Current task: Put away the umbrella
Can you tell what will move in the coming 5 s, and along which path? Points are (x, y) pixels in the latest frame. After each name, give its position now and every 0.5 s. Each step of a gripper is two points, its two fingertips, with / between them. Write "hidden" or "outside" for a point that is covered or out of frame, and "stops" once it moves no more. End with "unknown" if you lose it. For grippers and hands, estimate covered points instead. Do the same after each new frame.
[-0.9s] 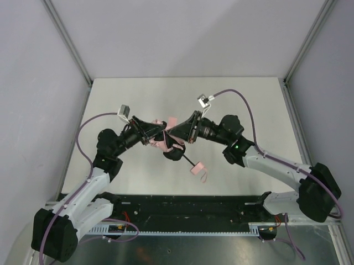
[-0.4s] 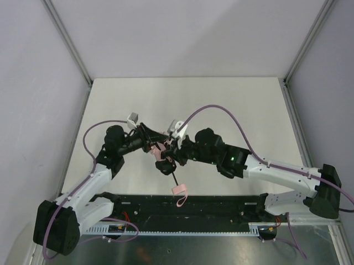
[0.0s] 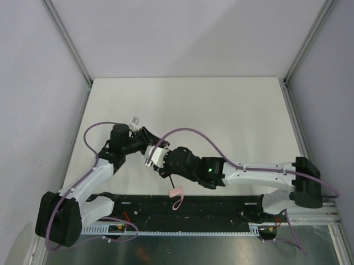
pink and black folding umbrella: (165, 168) (163, 173) (159, 179) (158, 176) (163, 145) (168, 142) (173, 149) (182, 155) (186, 157) (186, 152) (211, 129)
robot's left gripper: (166, 146)/(168, 143) (159, 154)/(162, 150) (154, 163)/(157, 159) (152, 161)/(156, 157) (156, 125)/(159, 122) (162, 107)/(167, 109) (174, 140)/(178, 142) (185, 144)/(188, 146) (190, 145)/(192, 147) (185, 139)/(188, 141) (161, 123)/(164, 123)
robot's right gripper: (161, 157)/(161, 157) (159, 161)/(159, 161) (158, 168)/(158, 168) (158, 167)/(156, 160) (158, 173)/(163, 152) (201, 131)/(219, 121) (200, 142)/(212, 137) (182, 164)/(190, 153) (179, 164)/(183, 157) (176, 161)/(178, 158) (195, 136)/(198, 136)

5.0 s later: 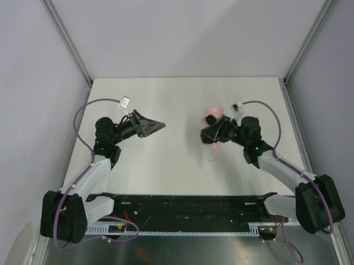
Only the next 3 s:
pink and black folding umbrella: (211, 128) (205, 116) (189, 129) (170, 163) (173, 166) stops
robot's left gripper: (161, 125)/(165, 124) (165, 127)/(169, 127) (162, 126)/(166, 126) (157, 124)/(162, 124) (156, 127)/(161, 128) (152, 124)/(157, 129) (136, 114)/(142, 133)
robot's right gripper: (202, 130)/(206, 131) (228, 110)/(231, 113) (174, 129)/(177, 131) (163, 179)/(167, 179) (165, 170)/(175, 169) (191, 152)/(205, 150) (245, 134)/(265, 133)

